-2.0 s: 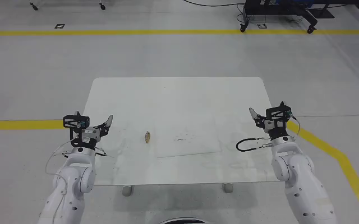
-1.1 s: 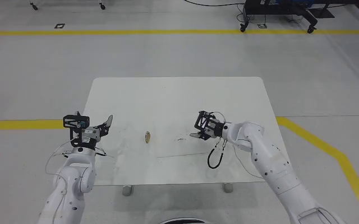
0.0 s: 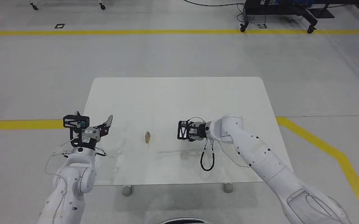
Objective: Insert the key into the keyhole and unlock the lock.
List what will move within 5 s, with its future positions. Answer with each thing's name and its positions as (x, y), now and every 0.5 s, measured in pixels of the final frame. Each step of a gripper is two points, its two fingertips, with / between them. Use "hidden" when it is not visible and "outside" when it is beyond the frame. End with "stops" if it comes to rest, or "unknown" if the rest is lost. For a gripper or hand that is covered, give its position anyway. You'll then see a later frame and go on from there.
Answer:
small silver key: hidden (188, 116) (189, 115) (191, 110) (189, 109) (176, 111) (168, 114) (167, 113) (166, 112) (165, 113) (165, 116)
robot's left gripper: (77, 113)/(114, 117) (77, 113)/(114, 117) (78, 113)/(114, 117) (109, 116)/(134, 121) (120, 120)/(136, 122) (152, 116)/(148, 114) (161, 116)/(160, 117) (164, 118)/(164, 118) (161, 115)/(161, 115) stops
robot's right gripper: (180, 132)/(180, 132) (187, 119)/(187, 118) (192, 113)/(192, 113) (194, 107)/(194, 107) (196, 105)/(196, 105) (180, 106)/(180, 106) (171, 110)/(171, 110) (169, 110)/(169, 110) (169, 110)/(169, 110) (168, 113)/(168, 112) (166, 113)/(166, 113)

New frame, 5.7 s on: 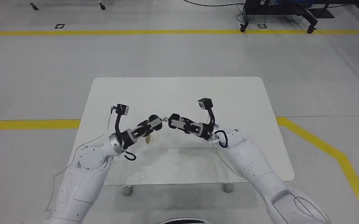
small silver key: (164, 120) (166, 124) (168, 127) (175, 125) (182, 118) stops
robot's left gripper: (161, 119)/(161, 119) (168, 126)/(168, 126) (168, 126)/(168, 126) (164, 121)/(165, 122) (148, 118)/(149, 115) (120, 115)/(138, 126) (131, 126)/(155, 145) (141, 127)/(154, 136) (145, 133)/(145, 133) (152, 127)/(152, 128) (150, 128)/(153, 130)
robot's right gripper: (173, 122)/(170, 119) (169, 127)/(168, 126) (170, 129)/(169, 129) (174, 126)/(174, 126) (183, 120)/(183, 120) stops

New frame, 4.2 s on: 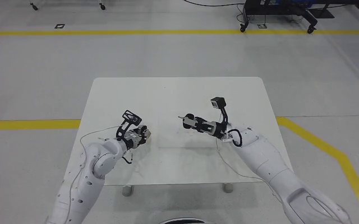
small silver key: (182, 118) (182, 118) (182, 118) (182, 118) (182, 118) (182, 118) (183, 108) (191, 95) (190, 95) (177, 104) (179, 99)
brass padlock: (147, 134) (151, 130) (150, 134) (150, 131) (149, 129) (165, 130) (169, 120) (169, 103) (167, 99) (174, 94) (175, 95)
robot's left gripper: (148, 130)/(148, 131) (152, 127)/(153, 127) (146, 127)/(154, 134) (149, 131)/(150, 131) (147, 131)/(147, 132) (167, 126)/(167, 126) (171, 118)/(172, 118) (168, 99)/(168, 99) (166, 95)/(166, 95) (172, 90)/(172, 90) (174, 93)/(174, 93)
robot's right gripper: (183, 120)/(183, 120) (183, 120)/(183, 120) (183, 120)/(183, 120) (183, 120)/(183, 120) (183, 120)/(183, 120) (183, 120)/(183, 120) (183, 119)/(183, 118) (193, 98)/(193, 98) (191, 97)/(191, 97) (179, 106)/(179, 106) (182, 99)/(182, 99)

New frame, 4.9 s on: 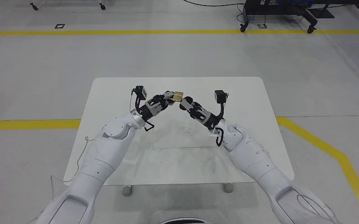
small silver key: (180, 99) (176, 100) (180, 94) (186, 88) (194, 81) (187, 86) (187, 87) (200, 87) (203, 90) (195, 97) (188, 101)
brass padlock: (176, 96) (173, 94) (175, 95) (177, 97) (180, 102) (180, 105) (174, 106) (174, 104) (176, 94) (179, 88) (182, 91)
robot's left gripper: (174, 93)/(174, 92) (170, 92)/(170, 91) (173, 94)/(173, 94) (174, 97)/(174, 97) (179, 102)/(179, 102) (179, 104)/(179, 104) (175, 101)/(176, 101) (179, 100)/(179, 99) (180, 98)/(180, 98) (181, 84)/(181, 83) (184, 86)/(184, 86)
robot's right gripper: (181, 100)/(181, 100) (177, 101)/(177, 101) (183, 94)/(183, 94) (188, 90)/(188, 90) (194, 84)/(194, 84) (185, 90)/(185, 90) (183, 93)/(183, 93) (203, 89)/(203, 89) (207, 90)/(207, 90) (193, 102)/(193, 102) (189, 103)/(189, 103)

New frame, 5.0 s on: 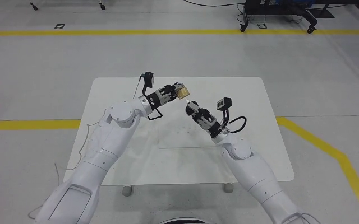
small silver key: (188, 101) (188, 100) (187, 99) (186, 97) (186, 97) (186, 97) (185, 97) stops

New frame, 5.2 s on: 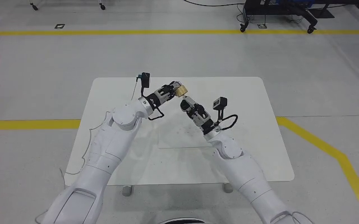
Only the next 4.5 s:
small silver key: (183, 96) (183, 96) (184, 97) (185, 98) (186, 97) (188, 97) (185, 99) (183, 113) (191, 128) (194, 129)
brass padlock: (179, 90) (178, 89) (179, 90) (181, 91) (182, 91) (183, 91) (181, 92) (182, 104) (190, 121) (193, 123)
robot's left gripper: (180, 84)/(181, 84) (179, 84)/(179, 84) (180, 84)/(180, 83) (181, 86)/(181, 85) (182, 87)/(182, 87) (182, 85)/(182, 85) (180, 82)/(180, 82) (185, 89)/(185, 89) (188, 120)/(188, 120) (177, 103)/(187, 97)
robot's right gripper: (187, 96)/(184, 100) (198, 93)/(184, 106) (195, 97)/(184, 109) (188, 97)/(185, 101) (187, 98)/(187, 99) (190, 97)/(189, 97) (192, 98)/(191, 98) (232, 85)/(206, 99) (239, 85)/(206, 102) (239, 85)/(206, 102)

